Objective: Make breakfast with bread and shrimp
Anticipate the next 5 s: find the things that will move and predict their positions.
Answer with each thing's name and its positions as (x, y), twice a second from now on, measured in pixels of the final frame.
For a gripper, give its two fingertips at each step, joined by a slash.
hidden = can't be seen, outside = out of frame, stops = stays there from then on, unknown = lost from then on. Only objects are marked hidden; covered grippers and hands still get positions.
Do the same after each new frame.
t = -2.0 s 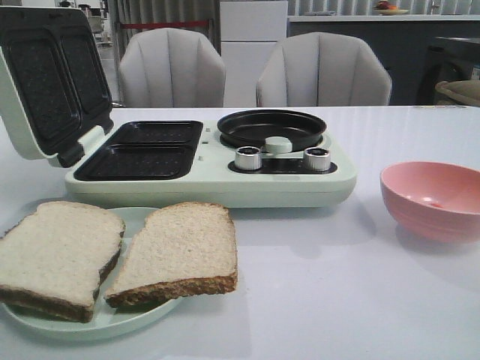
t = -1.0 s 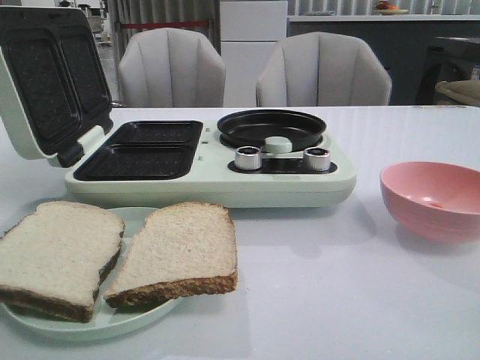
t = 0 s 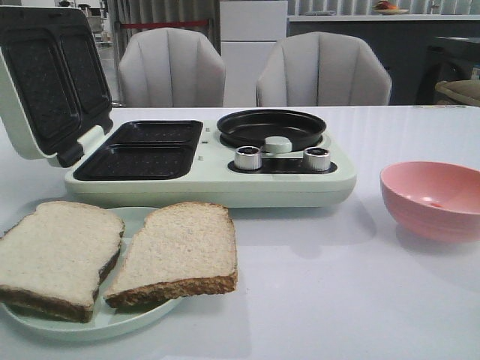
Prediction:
bread slice: (59, 259) (59, 259) (59, 259) (59, 259) (59, 259) (59, 259) (59, 259) (68, 256) (77, 221) (66, 144) (108, 71)
robot's left gripper: outside outside outside outside outside outside outside (11, 254)/outside outside outside (40, 55)/(39, 72)

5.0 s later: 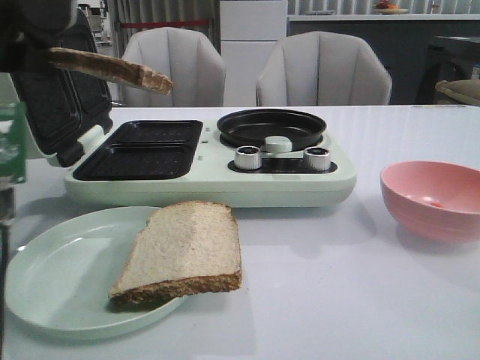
bread slice: (109, 70) (147, 69) (161, 108) (162, 116) (162, 125) stops
robot's left gripper: (41, 54)/(40, 71) (109, 54)/(109, 66) (132, 99)/(133, 109) (135, 113)/(136, 145) (107, 77)/(121, 111) outside outside outside outside outside outside

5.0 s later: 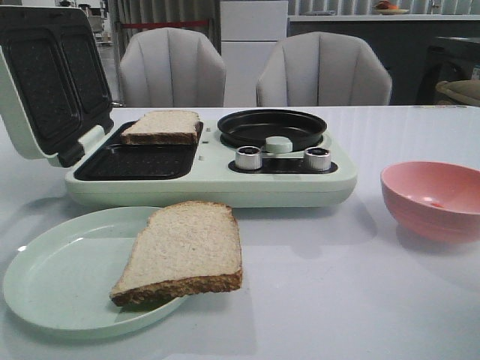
bread slice: (182, 253) (182, 253) (182, 253) (182, 253) (163, 248) (146, 188) (140, 149) (139, 134) (137, 143) stops
pale green plate: (103, 272) (103, 272) (103, 272) (103, 272) (89, 273) stops
robot's right gripper: outside (472, 76)/outside (288, 188)/(343, 206) (212, 235)/(253, 255) (200, 225)/(215, 234) (182, 156)/(195, 166) (163, 83)/(174, 93) (162, 111)/(172, 120) (148, 95)/(181, 116) outside outside

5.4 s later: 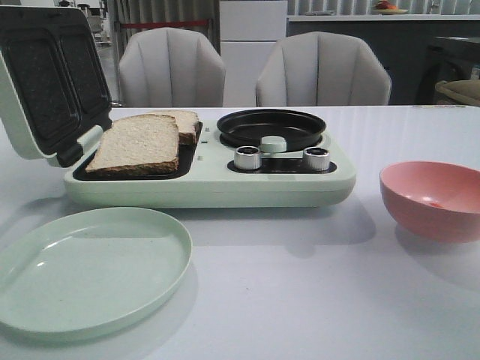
sandwich maker lid: (51, 83) (51, 83) (51, 83) (51, 83) (51, 83) (52, 82) (58, 81) (64, 80) (111, 109) (139, 127) (139, 126)
robot's left gripper: outside outside outside outside outside outside outside (9, 41)/(19, 20) (109, 33)/(115, 17) (174, 117)/(185, 107) (99, 73)/(112, 70)

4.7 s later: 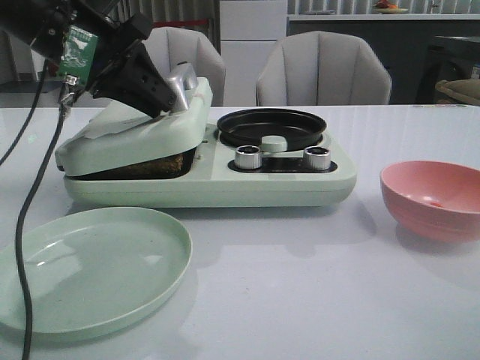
pink bowl: (437, 201) (437, 201) (437, 201) (437, 201) (437, 201) (437, 201) (437, 201) (437, 201) (441, 200) (444, 200) (433, 174)
robot's left gripper: (169, 115)/(179, 106) (20, 17)/(36, 18) outside outside outside outside outside stops
robot's right gripper: outside outside outside outside outside outside outside outside outside (478, 210)/outside (476, 189)/outside

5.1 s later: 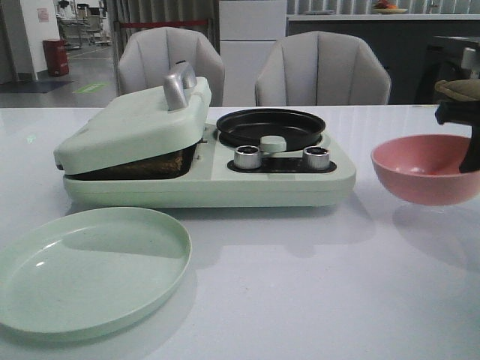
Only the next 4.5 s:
pink bowl: (431, 169) (377, 78) (322, 23) (291, 36) (277, 86) (275, 64) (311, 20) (389, 34) (407, 103) (425, 173)
shrimp: hidden (349, 58) (327, 33) (294, 62) (281, 120) (274, 129) (272, 132) stops
robot's right gripper: (471, 178)/outside (421, 81)/(435, 84) (352, 5)/(364, 8) (322, 12)/(334, 9) (294, 64)/(301, 52) (281, 43)/(289, 32) outside (420, 40)/(433, 44) (459, 139)/(475, 141) (456, 172)/(474, 174)

